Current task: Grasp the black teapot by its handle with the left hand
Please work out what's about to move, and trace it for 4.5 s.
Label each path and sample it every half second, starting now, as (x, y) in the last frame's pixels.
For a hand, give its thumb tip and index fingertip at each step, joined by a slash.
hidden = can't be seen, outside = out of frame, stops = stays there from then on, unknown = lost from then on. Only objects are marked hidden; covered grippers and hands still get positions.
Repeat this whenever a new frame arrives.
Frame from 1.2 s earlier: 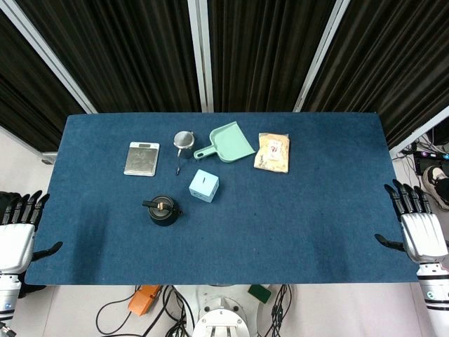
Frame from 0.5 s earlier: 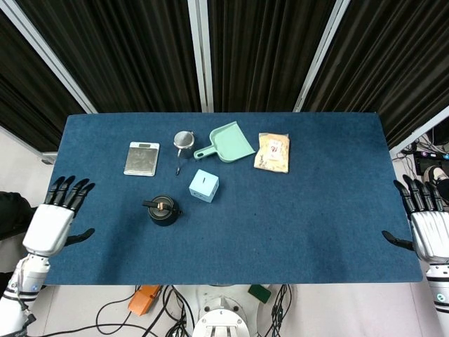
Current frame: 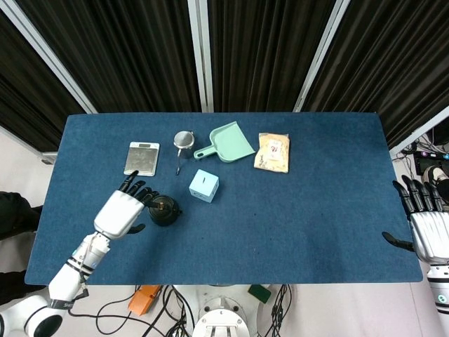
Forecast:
black teapot: (163, 211) (163, 211) (163, 211) (163, 211) (164, 211) (166, 211) (166, 213) (160, 211) (154, 207) (150, 203)
left robot hand: (145, 225)/(159, 194) (152, 226)/(165, 195) (154, 227)/(168, 196) (156, 229)/(165, 201) (162, 232)/(166, 205) (169, 238)/(167, 207) (183, 236)/(168, 205) (182, 216)/(164, 201) (167, 201)/(156, 195) (156, 191)/(152, 193)
right robot hand: (382, 233)/(393, 181) (384, 233)/(395, 182) (384, 233)/(396, 183) (383, 234)/(394, 183) (383, 234)/(395, 183) (383, 234)/(395, 183) (383, 234)/(396, 183) (386, 232)/(400, 182) (388, 232)/(403, 182) (389, 234)/(404, 183)

